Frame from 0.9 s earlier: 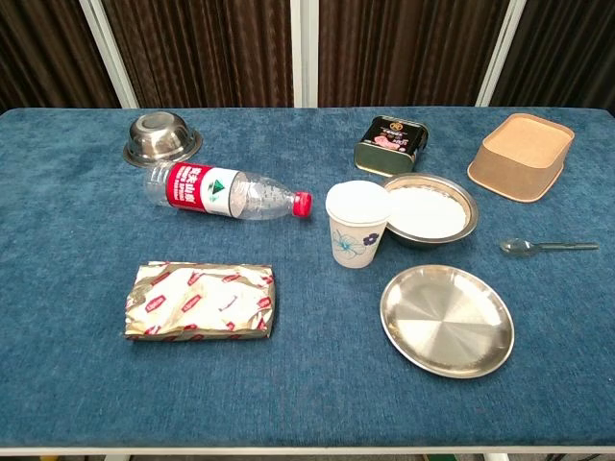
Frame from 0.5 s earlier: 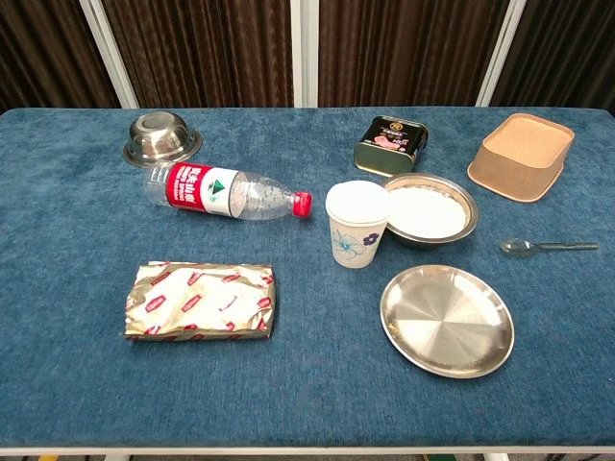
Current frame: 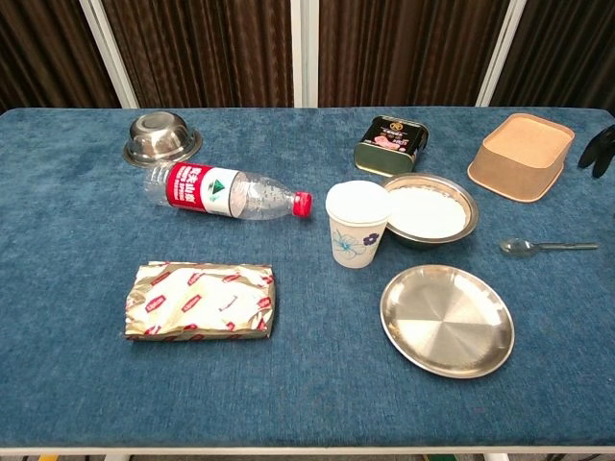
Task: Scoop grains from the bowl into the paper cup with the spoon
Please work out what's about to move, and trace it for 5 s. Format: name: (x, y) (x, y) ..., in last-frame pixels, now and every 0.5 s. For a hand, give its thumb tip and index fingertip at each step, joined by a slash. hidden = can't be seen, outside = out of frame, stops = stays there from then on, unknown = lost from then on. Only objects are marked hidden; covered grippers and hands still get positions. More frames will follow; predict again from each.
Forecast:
clear plastic spoon: (546, 247) (546, 247) (545, 247) (542, 245) (548, 231) (505, 186) (474, 193) (451, 197) (451, 191) (452, 180) (436, 161)
five-fingered robot hand: (613, 204)/(596, 176) (560, 247)/(556, 223) (557, 252)/(559, 234) (553, 255)/(562, 243) (563, 239)/(572, 229) (524, 186)/(529, 173) (494, 188)/(497, 174) (469, 191)/(472, 178) (469, 188)/(475, 177) (471, 181)/(479, 169) (456, 161)/(463, 149)

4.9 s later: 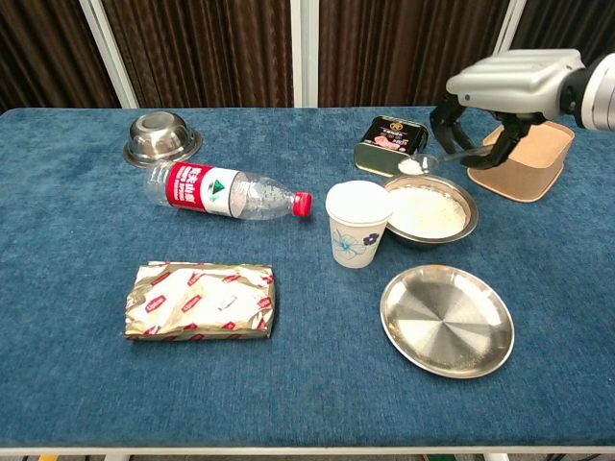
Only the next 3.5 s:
clear plastic spoon: (443, 158) (410, 170) (381, 175) (367, 163) (372, 153) (454, 176) (496, 254) (433, 328)
five-fingered robot hand: (462, 161)/(471, 149) (429, 161)/(430, 149) (399, 159)/(395, 148) (381, 152)/(376, 140) (395, 132)/(387, 123) (462, 178)/(478, 165) (504, 257)/(517, 248) (467, 320)/(456, 291)

